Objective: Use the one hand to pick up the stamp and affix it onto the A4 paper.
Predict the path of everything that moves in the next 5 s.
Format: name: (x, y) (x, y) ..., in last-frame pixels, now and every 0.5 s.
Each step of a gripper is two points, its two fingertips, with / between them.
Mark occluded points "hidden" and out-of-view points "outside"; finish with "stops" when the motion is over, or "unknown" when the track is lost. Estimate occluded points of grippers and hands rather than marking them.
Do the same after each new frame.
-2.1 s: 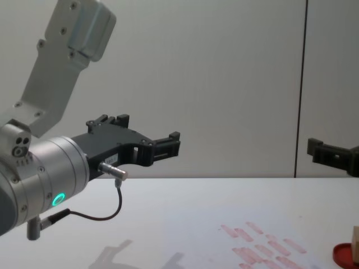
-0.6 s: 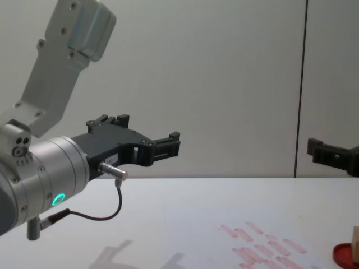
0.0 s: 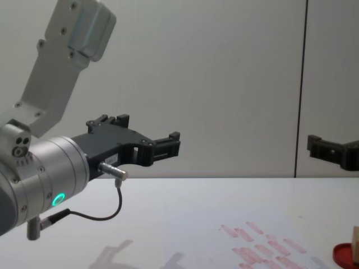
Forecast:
wooden stamp: (357, 245) (357, 245) (357, 245) (357, 245) (357, 245) (357, 245) (358, 245) (358, 244) hidden (358, 238) (352, 209)
round red ink pad: (349, 257) (349, 257) (349, 257) (349, 257) (349, 257) (350, 257) (351, 257) (352, 257) (353, 257) (348, 255) (349, 239)
robot's right gripper: (309, 143)/outside (306, 156)/outside (311, 193)/outside (318, 216)/outside (318, 227)/outside (335, 235)/outside (357, 241)/outside outside outside outside (349, 205)/outside

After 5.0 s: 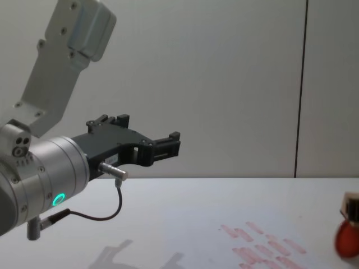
wooden stamp: (352, 209) (327, 171) (277, 180) (241, 202) (213, 233) (210, 236) (208, 237) (207, 230) (214, 187) (239, 166) (274, 186)
round red ink pad: (349, 239) (346, 252) (342, 255) hidden hidden hidden hidden hidden (339, 252) stops
robot's right gripper: (349, 205)/outside (324, 167)/(336, 167) (275, 173)/(287, 172) (227, 202)/(237, 200) (210, 231)/(219, 228) (207, 239)/(216, 236) (205, 246)/(214, 243) (204, 236)/(213, 233) (206, 184)/(216, 180) (236, 163)/(246, 159) (270, 192)/(281, 189)

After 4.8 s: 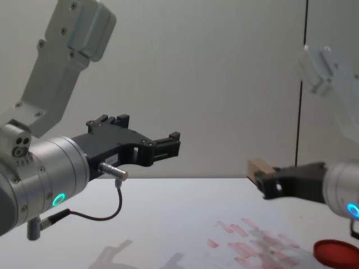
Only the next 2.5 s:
wooden stamp: (261, 174) (293, 204) (319, 219) (346, 235) (348, 239) (348, 239)
robot's right gripper: (257, 178)/(267, 175) (287, 208)/(298, 205) (322, 220)/(334, 218) (341, 238)/(353, 236) (325, 240)/outside (320, 204)/outside

